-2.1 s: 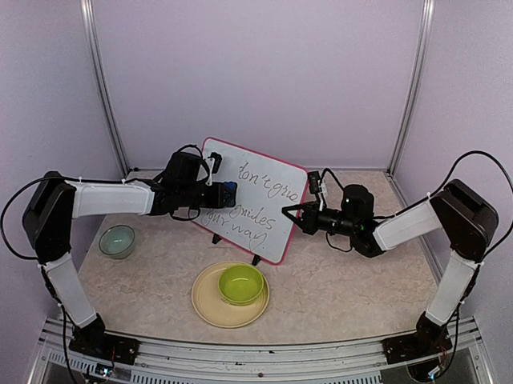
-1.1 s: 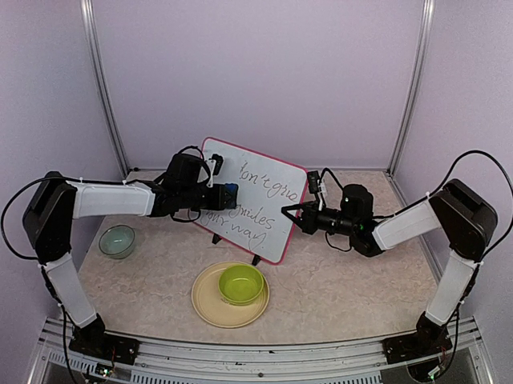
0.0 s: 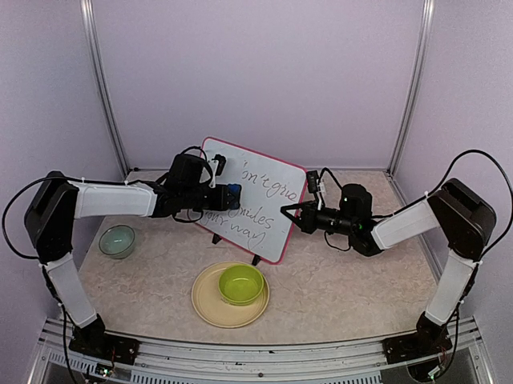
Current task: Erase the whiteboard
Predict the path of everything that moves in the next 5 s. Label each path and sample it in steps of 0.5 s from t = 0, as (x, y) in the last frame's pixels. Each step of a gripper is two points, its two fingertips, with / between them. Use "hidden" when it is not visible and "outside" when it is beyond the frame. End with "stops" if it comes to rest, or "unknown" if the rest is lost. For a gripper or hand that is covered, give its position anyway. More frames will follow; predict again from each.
blue eraser: (233, 197) (235, 194) (236, 191) (241, 176) (243, 176) (242, 186) (243, 183) (242, 195) (245, 194) (248, 191) (250, 187)
robot's left gripper: (231, 198)/(237, 198) (238, 175)/(244, 175) (235, 192)/(241, 192) (239, 183)/(245, 183) (243, 170)/(249, 170) (238, 192)/(244, 193) (242, 179)/(248, 179) (240, 196)/(246, 196) (247, 178)/(253, 178) (245, 194)/(251, 194) (251, 177)/(257, 177)

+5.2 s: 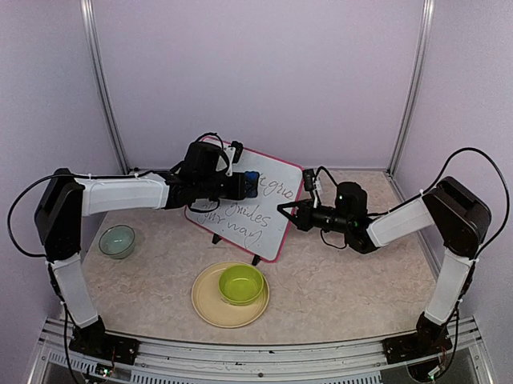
blue eraser: (251, 185) (252, 180) (252, 188) (253, 191) (255, 187) (253, 196) (254, 197) (254, 195) (256, 186) (257, 177) (253, 193)
robot's left gripper: (248, 186)/(254, 186) (248, 190)/(253, 191) (252, 182)/(257, 182) (249, 198)/(254, 198) (253, 187)/(258, 187) (250, 198)/(256, 198) (253, 192)/(259, 192) (254, 197)/(260, 197) (256, 191)/(262, 191) (254, 169)/(260, 169) (252, 197)/(258, 198)

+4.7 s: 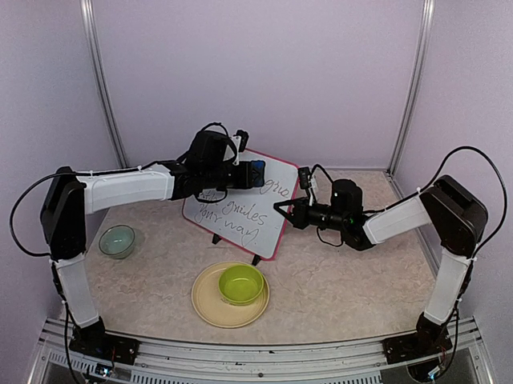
blue eraser: (257, 174) (250, 208) (253, 203) (261, 186) (261, 198) (265, 202) (272, 192) (268, 200) (267, 204) (261, 217) (260, 219)
robot's left gripper: (255, 176)/(261, 176) (247, 209)/(253, 209) (250, 205)/(256, 206) (259, 184)/(265, 185) (258, 203)/(264, 203) (260, 204)/(266, 205) (270, 192)/(275, 193) (266, 201)/(271, 202) (264, 206)/(269, 207) (258, 218)/(263, 218) (257, 220)/(262, 220)
robot's right gripper: (276, 212)/(277, 212) (276, 212)/(277, 211) (276, 212)/(277, 211) (275, 212)/(276, 211) (275, 212)/(276, 211) (275, 211)/(276, 211) (279, 213)/(280, 213) (279, 213)/(280, 213) (279, 213)/(281, 212) (279, 273)/(284, 268) (286, 256)/(296, 248)

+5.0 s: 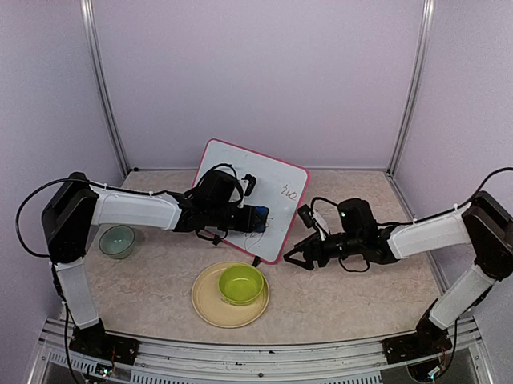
blue eraser: (260, 219) (259, 221) (258, 216) (266, 198) (275, 185) (280, 195) (269, 213) (277, 185) (264, 216) (279, 187) (276, 213)
robot's left gripper: (257, 220)/(262, 220) (256, 221)/(261, 222) (255, 217)/(261, 217) (261, 190)/(267, 190) (272, 185)/(278, 186) (278, 197)/(284, 198) (265, 214)/(271, 215) (275, 183)/(282, 184) (259, 218)/(266, 219) (277, 185)/(283, 185) (272, 215)/(278, 216)
robot's right gripper: (286, 256)/(296, 248) (312, 196)/(326, 192) (304, 167)/(314, 167) (297, 167)/(301, 167) (296, 167)/(297, 167) (293, 168)/(294, 168) stops

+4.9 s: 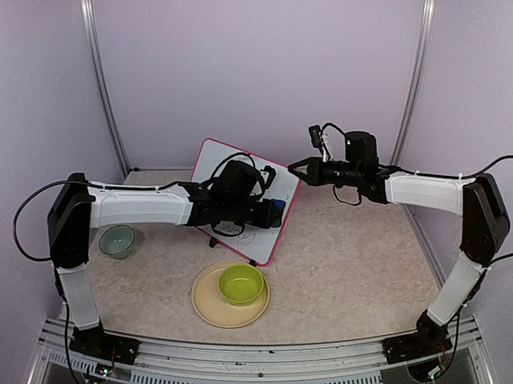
blue eraser: (276, 214) (281, 205) (278, 212) (277, 216) (286, 206) (290, 196) (297, 186) (301, 186) (299, 182) (286, 172) (259, 163)
pink-framed whiteboard: (242, 200) (242, 200) (242, 200) (244, 198) (254, 191) (254, 191) (255, 191) (257, 191) stops
robot's left gripper: (272, 214)/(279, 215) (277, 204)/(284, 206) (276, 209)/(282, 210) (271, 217)/(277, 219) (283, 204)/(289, 207) (287, 194)/(293, 198) (294, 185)/(300, 189) (298, 183)/(303, 187) (298, 183)/(303, 186) (281, 171)/(286, 173) (257, 158)/(262, 160)
robot's right gripper: (289, 168)/(290, 168) (290, 168)/(291, 168) (290, 168)/(291, 168) (290, 168)/(291, 168) (297, 162)/(298, 162) (296, 163)/(297, 162) (299, 163)/(300, 162) (303, 162)/(304, 162) (304, 163)/(305, 163) stops

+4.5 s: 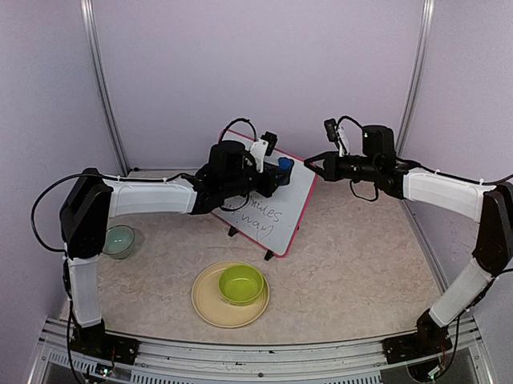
blue eraser: (285, 171) (256, 162) (228, 152) (234, 153) (240, 154) (253, 159) (269, 167) (243, 153) (222, 150) (237, 150) (255, 159)
robot's left gripper: (280, 170)/(286, 173) (256, 158)/(261, 159) (226, 153)/(231, 153) (220, 152)/(225, 152) (232, 155)/(238, 156) (252, 157)/(258, 158) (268, 169)/(274, 172) (240, 152)/(246, 154) (216, 149)/(222, 150) (233, 149)/(239, 151) (252, 158)/(258, 161)

